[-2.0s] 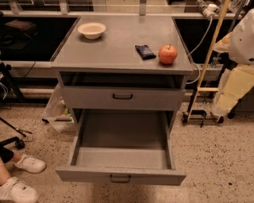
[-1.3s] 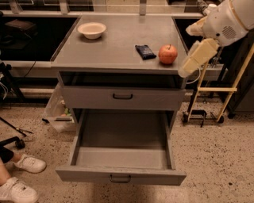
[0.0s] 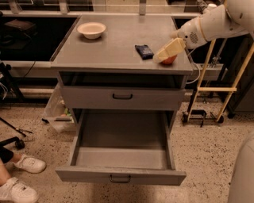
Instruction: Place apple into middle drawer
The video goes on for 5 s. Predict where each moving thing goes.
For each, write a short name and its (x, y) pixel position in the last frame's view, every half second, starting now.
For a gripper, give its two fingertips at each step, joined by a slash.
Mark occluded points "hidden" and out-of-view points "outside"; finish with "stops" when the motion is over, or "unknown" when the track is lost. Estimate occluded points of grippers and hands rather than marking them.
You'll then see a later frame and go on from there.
red apple: (167, 54) (167, 54) (167, 54) (164, 55) (157, 57) (154, 56) (159, 54) (169, 54) (185, 57) (185, 55) (196, 54)
robot gripper: (155, 60)/(170, 35) (154, 60)/(170, 39) (152, 61)/(169, 43) (148, 62)/(165, 47) (144, 63)/(157, 49) (145, 63)/(152, 51) (150, 61)/(156, 51) (161, 61)/(166, 51) (178, 63)/(182, 52) (178, 61)/(182, 51) (189, 62)/(194, 49)

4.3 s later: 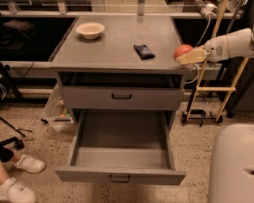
red apple: (184, 54) (191, 55) (208, 53) (216, 48) (212, 51) (221, 56) (222, 70) (197, 97) (173, 125) (159, 143) (150, 151)
robot gripper: (177, 61)/(181, 50) (183, 62)/(188, 50) (199, 62)/(205, 47) (207, 58)/(213, 41) (202, 62)/(209, 45) (208, 68)/(218, 47) (208, 82)/(220, 59) (187, 110)/(196, 86) (167, 138)/(171, 113) (156, 157)/(156, 132) (148, 164)/(146, 140)

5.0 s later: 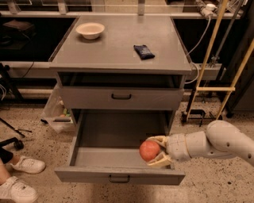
red apple: (150, 151) (130, 156) (120, 150) (116, 138) (116, 135) (120, 134) (123, 133) (123, 133) (123, 133) (122, 137) (120, 148)
robot gripper: (148, 164)/(146, 140) (128, 169)/(128, 146) (117, 162)/(119, 140) (112, 148)/(116, 129) (111, 144)/(117, 126) (114, 143)/(121, 127) (117, 141)/(125, 126) (117, 141)/(125, 126) (117, 141)/(125, 126) (116, 144)/(127, 125) (114, 151)/(134, 120)

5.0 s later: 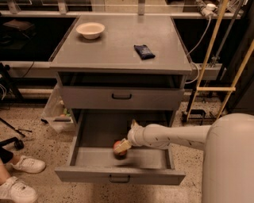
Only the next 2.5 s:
red apple: (120, 148) (124, 148) (133, 147) (143, 145) (156, 140) (153, 141)
robot gripper: (114, 151)/(134, 120) (116, 146)/(138, 116) (119, 140)/(150, 113) (123, 135)/(159, 112) (125, 132)/(164, 111) (150, 127)/(198, 116)

